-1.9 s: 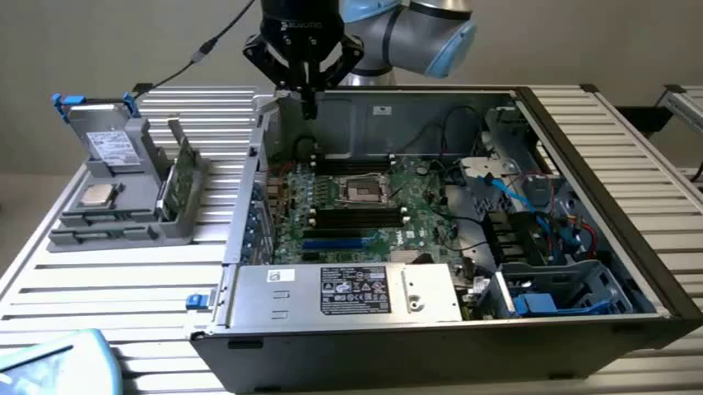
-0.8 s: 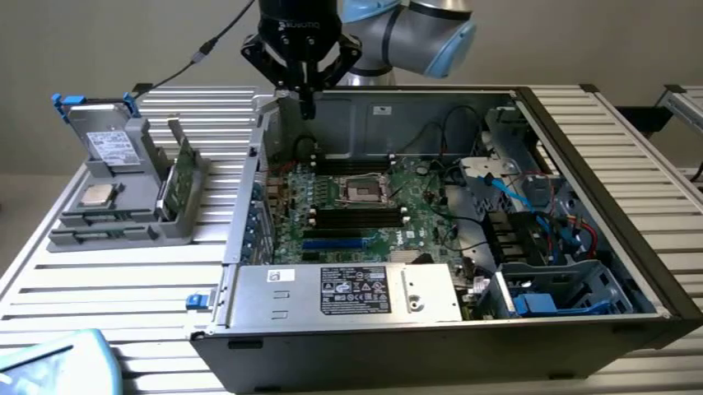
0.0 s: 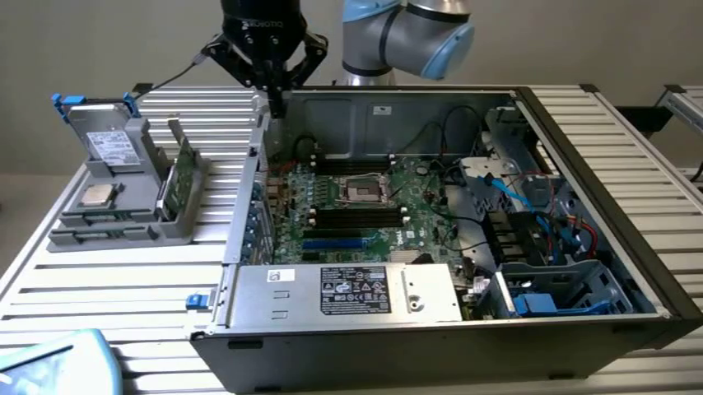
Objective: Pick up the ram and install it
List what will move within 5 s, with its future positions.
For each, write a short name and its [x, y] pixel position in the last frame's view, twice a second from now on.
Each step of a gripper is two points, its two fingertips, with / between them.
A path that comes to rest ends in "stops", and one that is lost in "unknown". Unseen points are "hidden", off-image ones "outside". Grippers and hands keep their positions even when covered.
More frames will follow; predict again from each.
gripper: [277, 112]/[277, 112] [259, 112]/[258, 112] [240, 111]/[239, 111] [221, 111]/[220, 111] [202, 110]/[202, 110] [183, 110]/[183, 110] [166, 110]/[165, 110] [148, 110]/[147, 110] [130, 110]/[130, 110] [112, 109]/[112, 109] [95, 109]/[94, 109]

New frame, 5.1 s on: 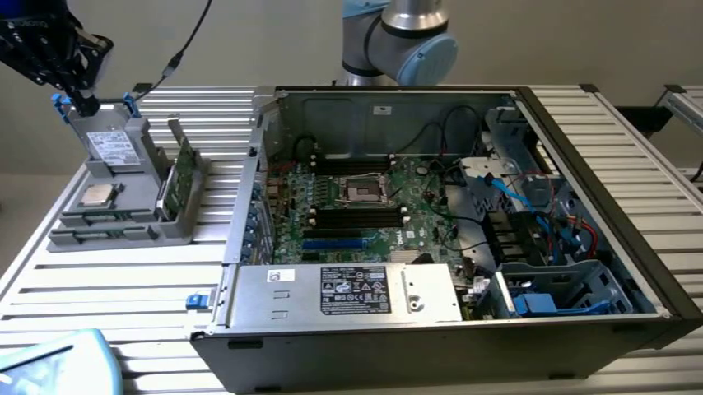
gripper: [91, 109]/[91, 109] [77, 109]/[77, 109] stops

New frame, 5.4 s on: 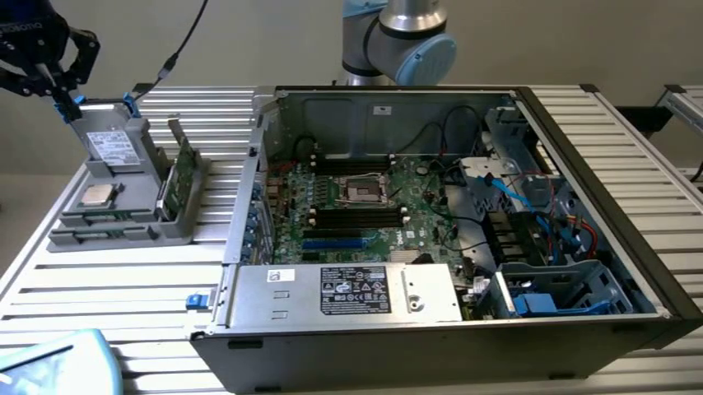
gripper: [74, 113]/[73, 113] [75, 117]/[75, 117] [78, 124]/[77, 124] [79, 127]/[78, 127] [79, 129]/[79, 129] [80, 131]/[79, 131] stops

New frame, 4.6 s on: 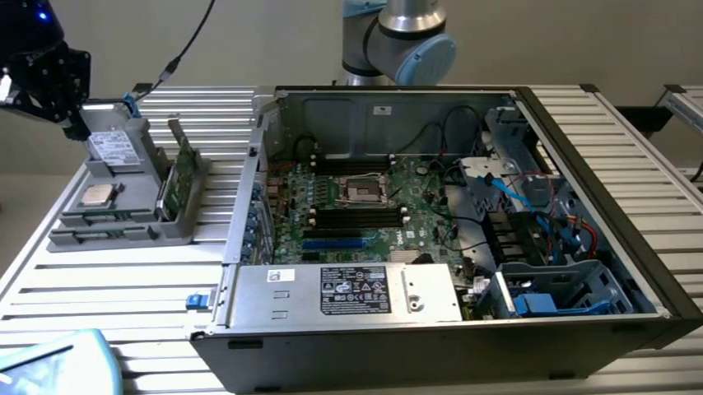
gripper: [79, 135]/[79, 135] [79, 136]/[79, 136] [79, 137]/[78, 137] [77, 137]/[77, 138] [77, 137]/[76, 138] [79, 134]/[73, 143] [78, 140]/[72, 150] [76, 150]/[71, 160] [74, 161]/[68, 172] [74, 170]/[69, 181] [77, 176]/[72, 187]

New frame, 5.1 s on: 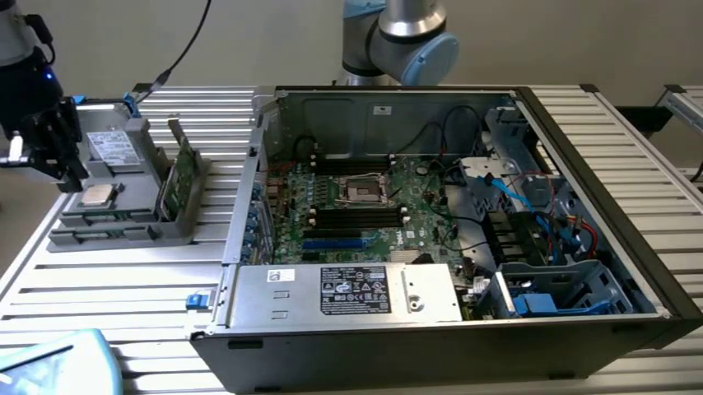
gripper: [78, 178]/[72, 189] [80, 184]/[75, 195] [83, 189]/[78, 201] [85, 195]/[81, 206] [89, 199]/[84, 211] [94, 203]/[90, 215] [98, 208]/[94, 219] [101, 212]/[97, 224] [103, 217]/[99, 228] [106, 220]/[102, 232] [109, 223]/[105, 235]

